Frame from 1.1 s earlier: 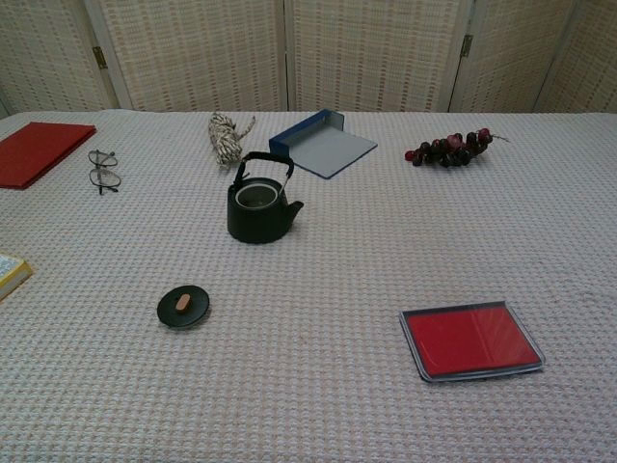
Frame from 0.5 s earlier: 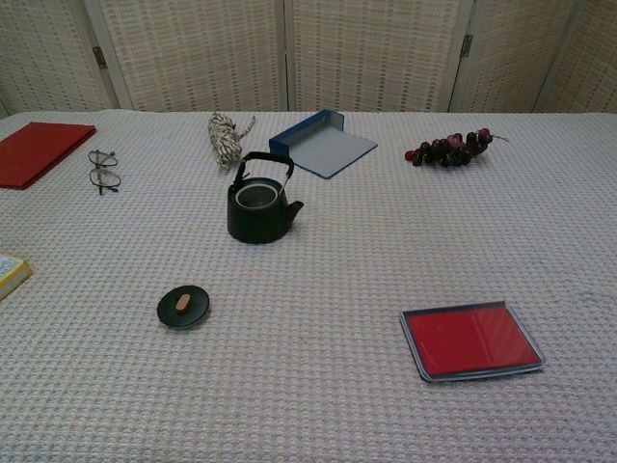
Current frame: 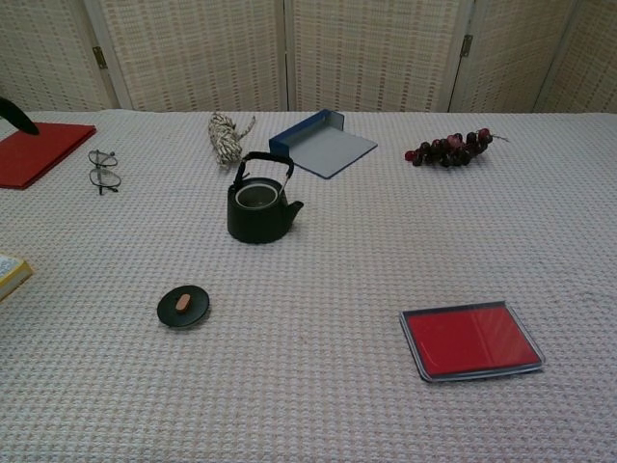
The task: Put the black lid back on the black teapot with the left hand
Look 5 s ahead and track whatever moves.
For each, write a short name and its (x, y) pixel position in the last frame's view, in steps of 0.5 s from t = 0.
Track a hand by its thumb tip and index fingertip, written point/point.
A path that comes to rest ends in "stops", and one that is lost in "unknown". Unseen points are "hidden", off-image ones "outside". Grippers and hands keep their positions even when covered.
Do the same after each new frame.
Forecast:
black teapot lid: (183, 306) (183, 306) (183, 306) (183, 306) (183, 306) (182, 306) (178, 281) (185, 218) (218, 176) (253, 175) (251, 184)
left robot hand: (0, 207)/(38, 133) (85, 264)/(160, 197) (128, 306)/(199, 251) (153, 324)/(216, 274) (155, 330)/(210, 285) (160, 324)/(206, 291) (157, 299)/(200, 265) (167, 236)/(206, 202) (202, 192)/(235, 161) (238, 188)/(267, 161) (239, 199)/(264, 173)

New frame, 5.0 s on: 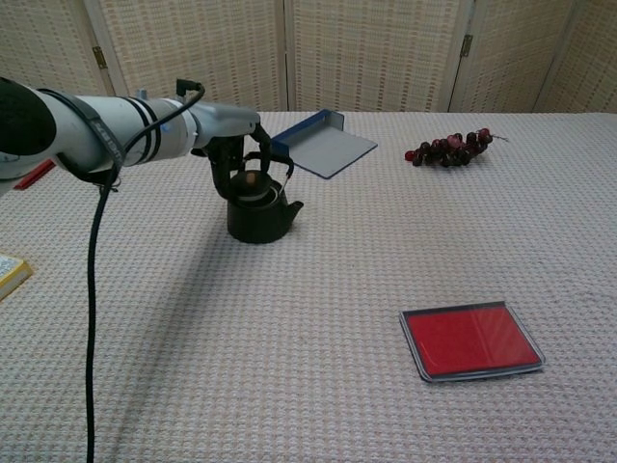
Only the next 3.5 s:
left robot hand: (239, 199)/(264, 173) (242, 204)/(282, 159) (219, 209)/(265, 165) (208, 229)/(257, 189) (206, 230)/(253, 189) (191, 223)/(236, 182) (166, 214)/(211, 169) (74, 142)/(108, 86)

